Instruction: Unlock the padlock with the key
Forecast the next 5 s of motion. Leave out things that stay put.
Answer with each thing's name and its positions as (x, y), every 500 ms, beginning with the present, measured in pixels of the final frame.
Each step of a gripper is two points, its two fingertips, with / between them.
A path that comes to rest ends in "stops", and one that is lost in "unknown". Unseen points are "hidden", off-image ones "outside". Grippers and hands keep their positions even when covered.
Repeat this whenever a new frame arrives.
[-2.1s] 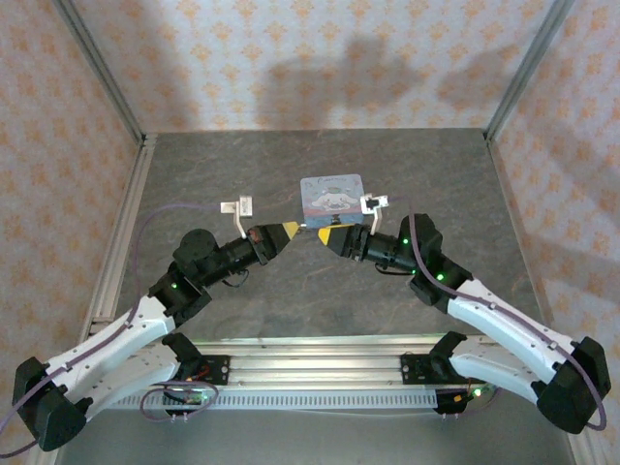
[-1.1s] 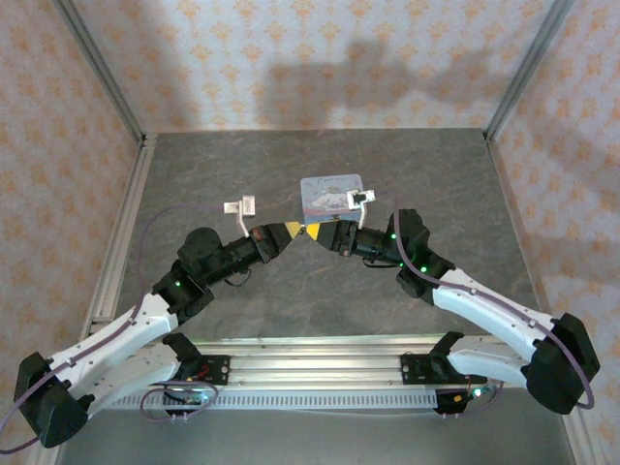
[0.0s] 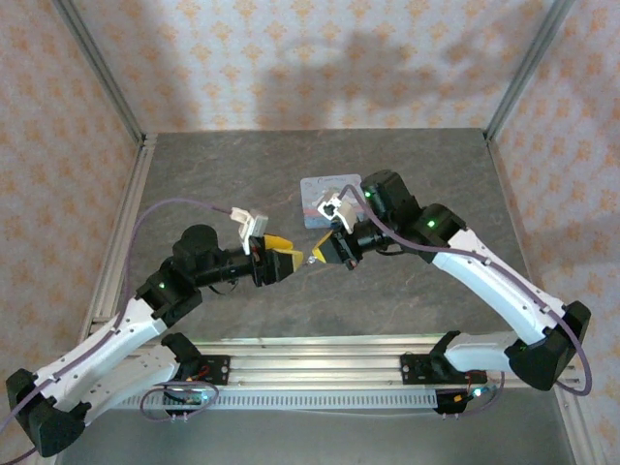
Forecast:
small silver keys on a ring: (311, 260) (314, 259) (314, 259) (309, 254) (293, 240) hidden hidden hidden hidden hidden hidden
robot's left gripper: (292, 243)/(302, 254) (308, 250)/(311, 258) (312, 255)/(313, 258) (308, 253)/(309, 253) (289, 238)/(289, 238) (287, 202)/(287, 202) (292, 208)/(293, 208) (279, 210)/(279, 210) (274, 233)/(274, 233) (275, 242)/(275, 242) (275, 244)/(275, 244)
robot's right gripper: (315, 252)/(315, 252) (316, 250)/(316, 249) (315, 246)/(315, 246) (314, 246)/(319, 237) (351, 187)/(374, 189) (353, 188)/(373, 191) (349, 194)/(365, 199) (363, 199)/(383, 205) (328, 242)/(345, 242) (323, 233)/(338, 234) (323, 230)/(337, 232)

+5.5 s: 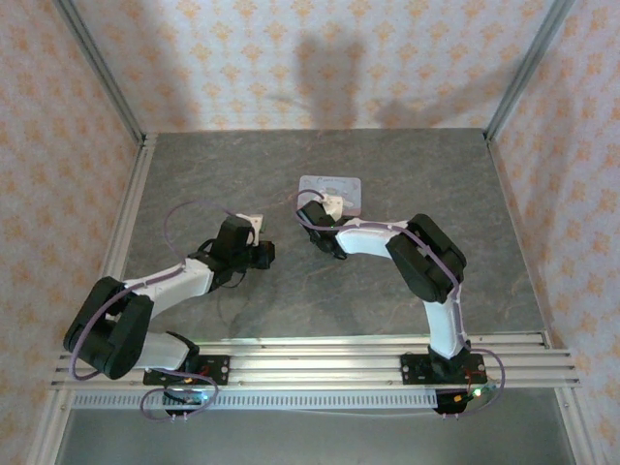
small silver keys on a ring: hidden hidden (292, 266) (304, 253) (312, 241) (317, 235) (317, 232) (318, 230) stops
robot's left gripper: (273, 250)/(273, 250) (274, 254)/(275, 255) (286, 261)/(286, 261) (300, 248)/(300, 248) (310, 237)/(310, 237) (315, 229)/(315, 229) (314, 227)/(314, 227) (315, 224)/(315, 224) (316, 222)/(316, 222) (319, 221)/(319, 221) (314, 219)/(314, 219)
robot's right gripper: (325, 227)/(332, 228) (324, 228)/(330, 228) (318, 227)/(323, 227) (322, 221)/(326, 222) (327, 212)/(331, 214) (322, 213)/(326, 215) stops

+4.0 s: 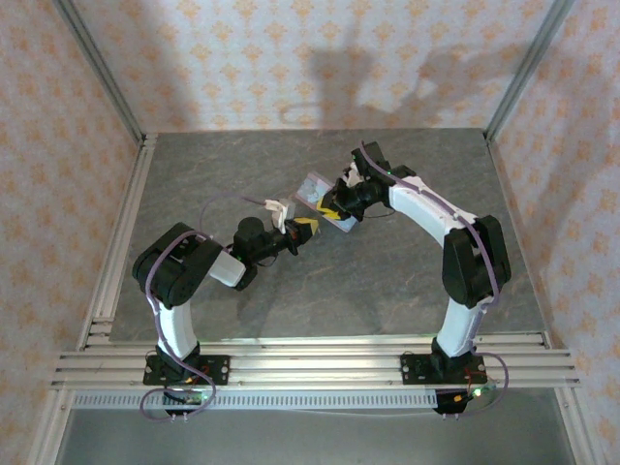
light blue cartoon tin box: (330, 201) (331, 201) (330, 201) (329, 201) (329, 200) (329, 200) (331, 200) (333, 202) (338, 210) (342, 215) (342, 215)
small silver keys on a ring: (319, 228) (320, 226) (319, 225) (317, 224) (318, 224) (319, 223) (319, 223) (311, 229) (295, 234) (291, 234) (297, 235)
robot's left gripper: (316, 222)/(316, 222) (319, 221)/(319, 221) (314, 219)/(314, 219) (314, 219)/(314, 219) (315, 219)/(315, 219) (318, 220)/(318, 220) (314, 219)/(314, 219) (309, 224)/(309, 225) (294, 235)/(295, 235) (280, 237)/(280, 237) (302, 236)/(302, 236)
robot's right gripper: (321, 210)/(324, 212) (323, 209)/(326, 211) (322, 210)/(325, 213) (320, 210)/(323, 212) (320, 209)/(323, 211) (320, 209)/(323, 211) (320, 210)/(323, 212) (320, 214)/(323, 216) (330, 237)/(334, 238) (331, 229)/(348, 233) (328, 212)/(339, 221)

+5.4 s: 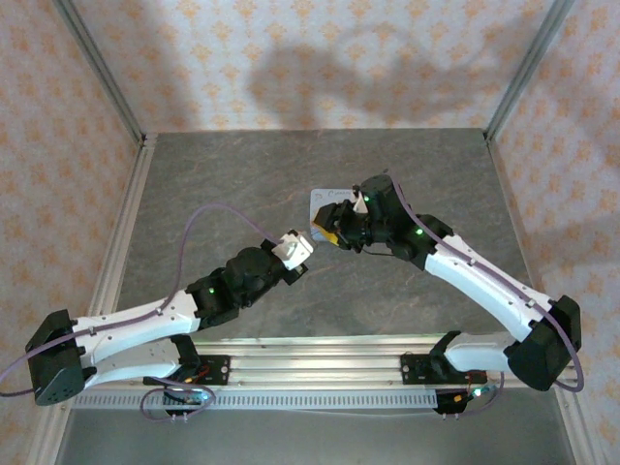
small silver keys on a ring: (302, 233) (304, 233) (307, 232) (308, 229) (307, 224) (306, 220) (307, 219) (307, 219) (300, 229) (294, 238) (289, 247)
robot's left gripper: (309, 236)/(309, 236) (308, 235)/(308, 235) (308, 236)/(308, 237) (276, 224)/(292, 235) (297, 224)/(304, 227) (301, 216)/(304, 219) (301, 215)/(303, 217) (302, 216)/(303, 217) (300, 217)/(300, 217) (290, 229)/(290, 230) (285, 245)/(285, 245)
robot's right gripper: (314, 221)/(321, 230) (309, 224)/(315, 232) (311, 227)/(311, 227) (308, 217)/(309, 217) (305, 213)/(305, 213) (302, 202)/(302, 202) (302, 205)/(302, 204) (301, 205)/(301, 205) (299, 204)/(299, 204) (315, 204)/(330, 203) (335, 242)/(352, 243)

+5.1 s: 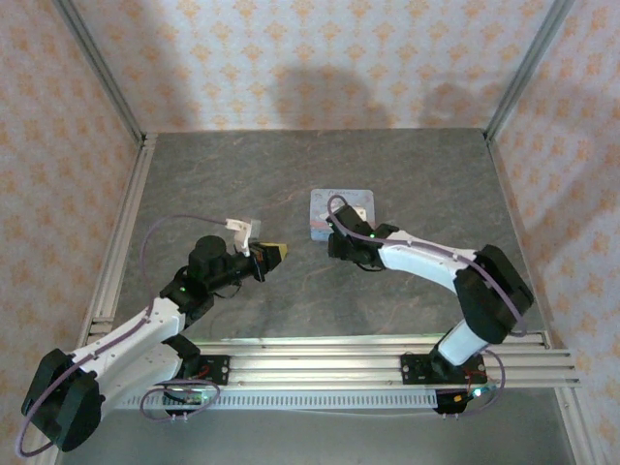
light blue cartoon tin box: (342, 215) (342, 213) (339, 208) (334, 207) stops
small silver keys on a ring: (289, 249) (288, 253) (288, 256) (288, 258) (296, 253) (311, 234) (314, 230) (316, 227) (318, 224) (320, 221) (323, 220)
robot's left gripper: (285, 247)/(285, 247) (284, 252)/(284, 252) (284, 254)/(284, 254) (283, 257)/(283, 257) (294, 252)/(294, 252) (307, 235)/(308, 235) (311, 229)/(311, 229) (312, 226)/(312, 226) (313, 226)/(313, 226) (317, 223)/(317, 223) (319, 224)/(319, 224)
robot's right gripper: (336, 244)/(353, 245) (334, 239)/(347, 239) (332, 233)/(340, 233) (330, 233)/(335, 233) (326, 226)/(330, 226) (324, 222)/(327, 224) (323, 218)/(326, 220) stops

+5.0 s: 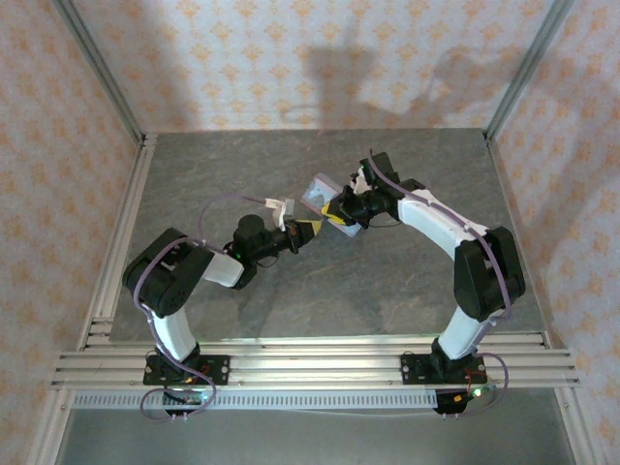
small blue padlock: hidden hidden (325, 208) (331, 194) (332, 191) (332, 191) (332, 191) hidden hidden hidden hidden
small silver keys on a ring: (323, 220) (325, 222) (326, 225) (316, 223) (309, 232) (310, 232) (309, 244) (308, 255) (307, 252) (306, 250) (307, 231)
robot's left gripper: (319, 224)/(319, 224) (322, 225)/(322, 225) (322, 226)/(322, 226) (311, 221)/(312, 221) (305, 232)/(305, 232) (308, 226)/(308, 226) (306, 242)/(306, 242) (305, 250)/(305, 250) (304, 250)/(304, 250) (304, 252)/(304, 252) (290, 229)/(299, 238)
robot's right gripper: (326, 215)/(329, 217) (328, 217)/(330, 218) (325, 221)/(326, 222) (326, 227)/(327, 227) (329, 217)/(333, 219) (317, 213)/(323, 216) (310, 229)/(313, 228) (308, 239)/(312, 237) (304, 244)/(308, 242) (304, 245)/(304, 245) (316, 225)/(316, 225)

